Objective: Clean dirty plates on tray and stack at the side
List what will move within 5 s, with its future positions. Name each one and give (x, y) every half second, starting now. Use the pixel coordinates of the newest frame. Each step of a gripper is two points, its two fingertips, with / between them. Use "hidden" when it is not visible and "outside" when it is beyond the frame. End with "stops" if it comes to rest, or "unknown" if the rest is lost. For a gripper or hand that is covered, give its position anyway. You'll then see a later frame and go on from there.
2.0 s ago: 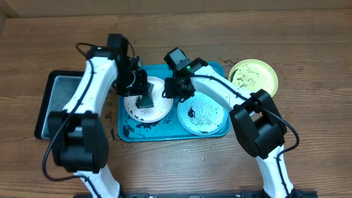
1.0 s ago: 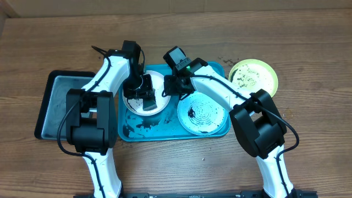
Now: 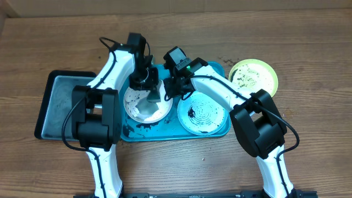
green sponge: (154, 95) (131, 101) (145, 93) (136, 105) (124, 101) (95, 90) (71, 93) (71, 93) (71, 92) stops
white plate: (148, 101) (147, 102) (147, 103) (147, 104) (148, 104) (155, 100) (165, 93) (167, 89) (167, 89) (166, 88) (163, 83)
robot's left gripper: (154, 89)/(154, 89) (128, 98)/(128, 98) (141, 84)/(141, 84) (139, 103)/(139, 103) (118, 99)/(118, 99) (79, 80)/(79, 80) (63, 88)/(63, 88) (64, 88)/(65, 87) (65, 86)/(65, 86) stops
robot's right gripper: (172, 92)/(172, 92) (171, 93)/(171, 93) (171, 94)/(171, 94) (171, 94)/(171, 94) (172, 95)/(172, 95) (179, 86)/(179, 86) (166, 78)/(166, 78) (189, 64)/(207, 62) (185, 79)/(203, 79) (184, 83)/(198, 83) (186, 85)/(186, 85)

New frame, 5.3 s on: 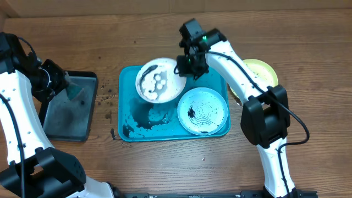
white plate: (161, 80) (164, 83) (163, 87) (163, 85) (185, 76) (234, 64) (256, 73) (254, 79) stops
robot's right gripper: (185, 74)/(185, 74) (177, 75)/(177, 74) (169, 73)/(169, 73) (169, 71)/(169, 71) (198, 67)/(198, 67) (268, 67)/(268, 67) (281, 76)/(283, 77) (256, 80)/(265, 83) (218, 102)/(224, 101) (219, 105)/(226, 102) (216, 93)/(224, 90)

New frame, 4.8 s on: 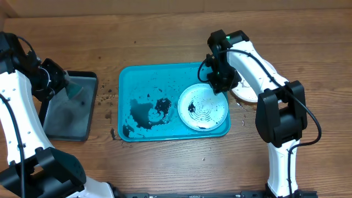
green sponge: (74, 90) (74, 90) (74, 90) (74, 90) (101, 92) (136, 95) (157, 96) (163, 97) (168, 98) (157, 98) (120, 96)
light blue plate: (203, 107) (203, 107) (200, 109) (197, 110) (184, 107) (169, 102) (161, 100) (161, 100) (161, 100) (160, 99) (159, 96)
robot's left gripper: (66, 83)/(67, 83) (66, 83)/(67, 83) (66, 83)/(67, 83) (66, 84)/(67, 83) (91, 75)/(92, 75) (148, 83)/(148, 83) (157, 92)/(157, 92) (145, 94)/(145, 94) (155, 86)/(155, 86) (163, 97)/(163, 97) (125, 91)/(125, 91)
robot's right gripper: (216, 95)/(224, 91) (218, 99)/(226, 96) (218, 105)/(223, 104) (217, 111)/(223, 111) (200, 99)/(200, 99) (183, 95)/(183, 95) stops

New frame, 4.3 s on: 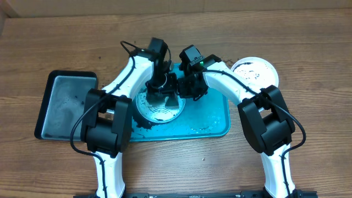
green sponge: (172, 99) (135, 97) (98, 95) (61, 92) (65, 104) (68, 110) stops
light blue plate: (161, 100) (159, 97) (158, 95) (157, 93) (155, 90) (158, 83) (153, 74) (155, 81) (167, 80) (199, 67) (258, 64)
robot's left gripper: (172, 92)/(172, 92) (137, 99)/(137, 99) (114, 74)/(114, 74) (54, 88)/(54, 87) (60, 101)/(60, 101) (56, 112)/(68, 89) stops
robot's right gripper: (184, 96)/(184, 96) (184, 96)/(184, 96) (186, 97)/(186, 97) (179, 79)/(179, 79) (176, 79)/(176, 79) (177, 71)/(177, 71) (164, 67)/(164, 67) (163, 68)/(163, 68) (167, 68)/(167, 68) (222, 59)/(222, 59) (287, 74)/(287, 74)

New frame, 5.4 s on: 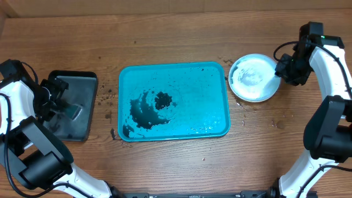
robot's right gripper: (276, 77)/(284, 81) (277, 81)/(296, 91) (261, 104)/(293, 114) (250, 106)/(280, 115) (254, 106)/(285, 112) (258, 121)/(287, 117) (254, 114)/(282, 109) (258, 110)/(286, 107) (263, 110)/(292, 111) stops

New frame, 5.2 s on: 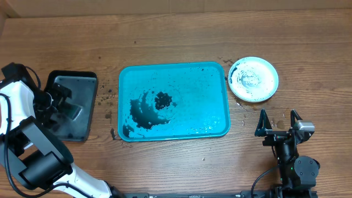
robot's left gripper: (57, 120)/(70, 97) (49, 101)/(71, 81) (80, 105)/(108, 99) (89, 111)/(117, 107) (93, 118)/(121, 115) (93, 117)/(122, 115) (97, 116)/(127, 116) (94, 117)/(123, 116) stops

